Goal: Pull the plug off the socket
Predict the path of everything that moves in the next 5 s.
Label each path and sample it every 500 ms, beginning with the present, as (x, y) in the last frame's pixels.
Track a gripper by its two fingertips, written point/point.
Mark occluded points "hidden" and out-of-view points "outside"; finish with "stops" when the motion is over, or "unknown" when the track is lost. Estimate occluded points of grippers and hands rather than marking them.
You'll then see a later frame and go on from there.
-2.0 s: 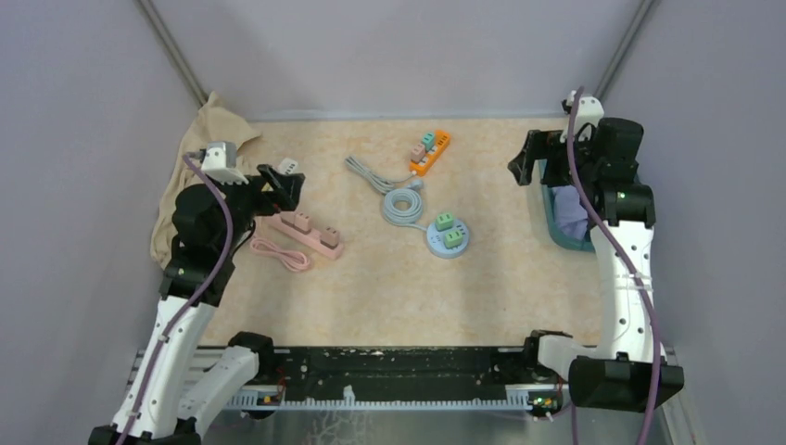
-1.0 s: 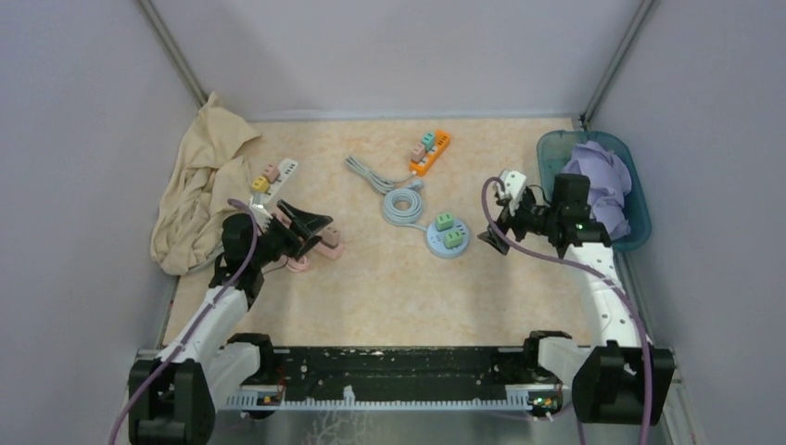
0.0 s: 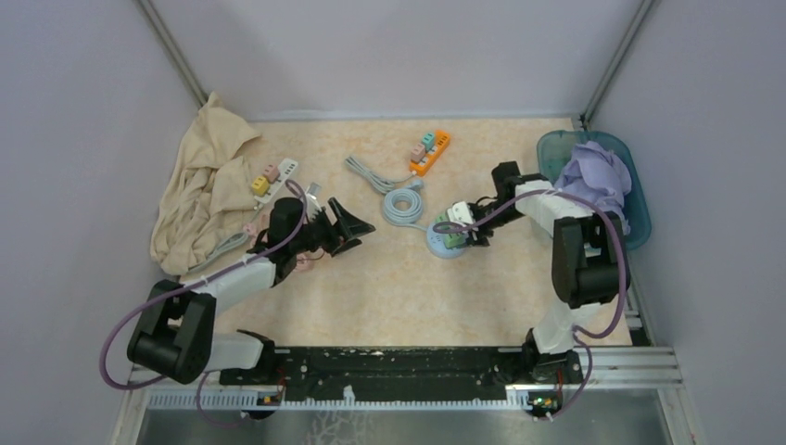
round blue power socket: (447, 237) (445, 246) (442, 266) (443, 296) stops
green plug: (452, 238) (450, 248) (447, 267) (449, 297) stops
green plug: (443, 222) (441, 232) (437, 252) (439, 281) stops
coiled light blue cable: (403, 205) (403, 213) (403, 229) (398, 256) stops
robot's left gripper: (361, 240)/(374, 228) (372, 226)/(388, 232) (377, 241)/(394, 250) (397, 267)/(411, 285) (411, 271)/(425, 295) (416, 267)/(432, 295) (406, 246)/(425, 277) (396, 248)/(416, 276) (416, 275)/(423, 299) (428, 280)/(432, 303) (432, 287)/(435, 303)
robot's right gripper: (458, 248)/(451, 228) (454, 246)/(451, 237) (446, 281)/(441, 272) (452, 307)/(447, 298) (460, 315)/(449, 291) (455, 311)/(446, 289) (460, 322)/(444, 286) (462, 324)/(447, 290) (454, 314)/(443, 289) (452, 309)/(443, 289) (451, 308)/(443, 291)

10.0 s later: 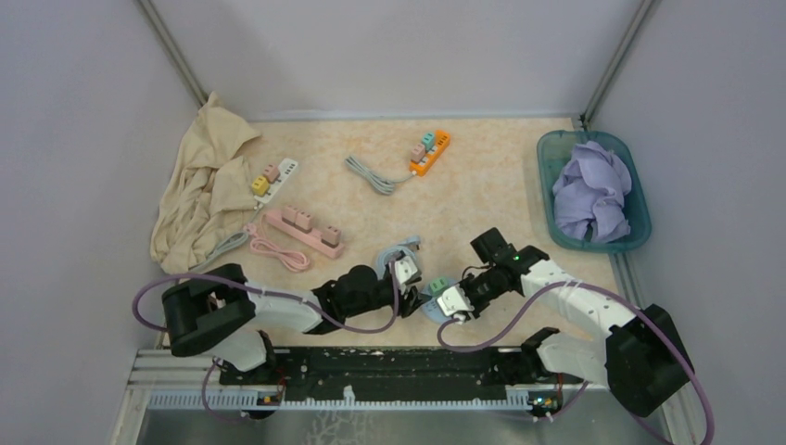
robot's left gripper: (422, 279)/(432, 297) (435, 281)/(441, 292) (438, 278)/(446, 293) (442, 281)/(447, 290) stops

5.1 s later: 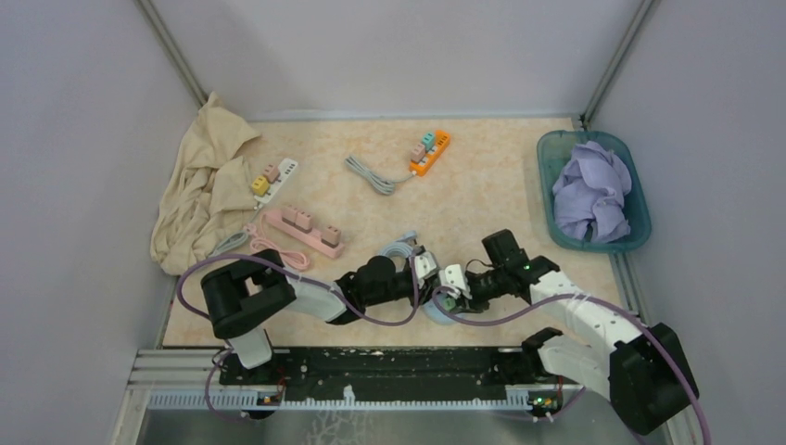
green plug: (451, 302) (456, 307) (450, 305) (450, 306) (450, 307) (455, 309) (453, 309) (456, 306) (457, 311) (457, 305) (465, 294)

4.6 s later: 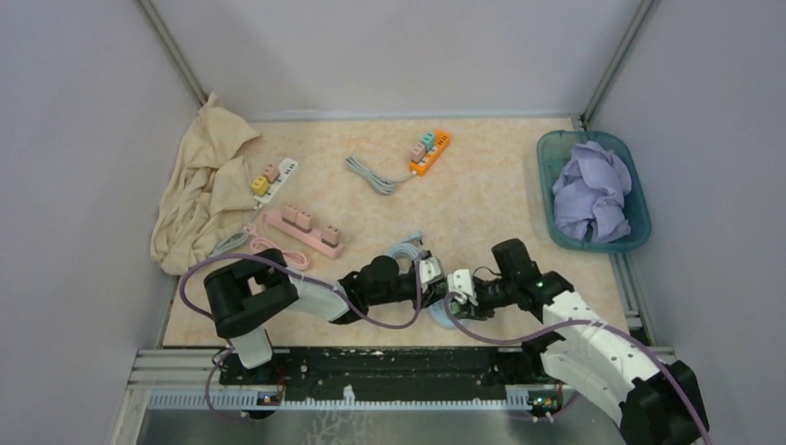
green plug: (458, 306) (466, 291) (475, 275) (480, 232) (479, 200) (475, 190) (473, 183) stops
robot's left gripper: (448, 285)/(451, 294) (449, 287)/(452, 296) (446, 285)/(449, 294) (445, 285)/(449, 294) (445, 285)/(449, 294) (446, 284)/(449, 293) (443, 282)/(449, 297) (435, 277)/(444, 301) (419, 276)/(428, 298) (406, 284)/(417, 303) (405, 280)/(416, 299)
robot's right gripper: (452, 313)/(451, 303) (446, 309)/(445, 299) (467, 283)/(468, 272) (474, 227)/(480, 222) (474, 190)/(482, 189) (470, 187)/(481, 187) (469, 174)/(490, 168) (465, 232)/(476, 194) (461, 300)/(452, 262) (450, 302)/(443, 275) (445, 300)/(439, 277)

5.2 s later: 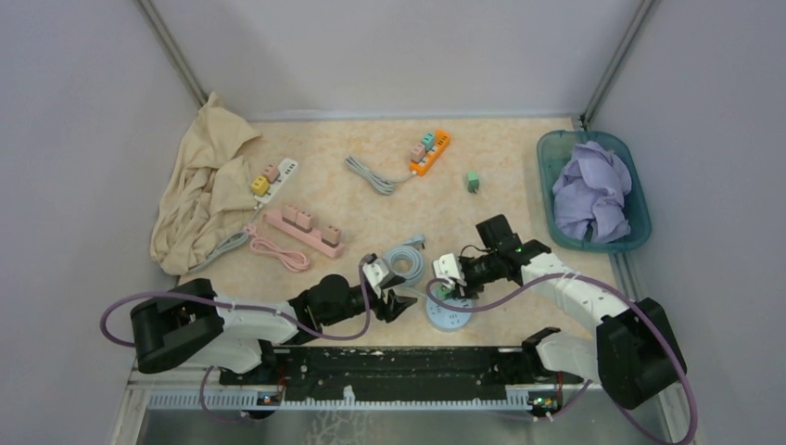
round blue power socket: (448, 307) (447, 307) (444, 300) (445, 285) (447, 272) (444, 274) (444, 274) (443, 274) stops
green plug: (447, 290) (448, 291) (447, 281) (452, 267) (455, 255) (453, 260) (452, 260) stops
coiled light blue cable: (404, 263) (404, 263) (404, 251) (414, 233) (424, 219) stops
robot's left gripper: (406, 280)/(417, 298) (409, 283)/(419, 303) (415, 274)/(426, 292) (393, 247)/(407, 254) (412, 269)/(423, 277) (418, 279)/(424, 281) (421, 268)/(436, 287) (418, 267)/(438, 279) (428, 268)/(443, 272) (409, 272)/(428, 279) (413, 279)/(431, 283)
robot's right gripper: (445, 297)/(440, 280) (442, 296)/(439, 287) (441, 284)/(442, 275) (450, 265)/(455, 258) (450, 252)/(456, 246) (445, 258)/(450, 251) stops

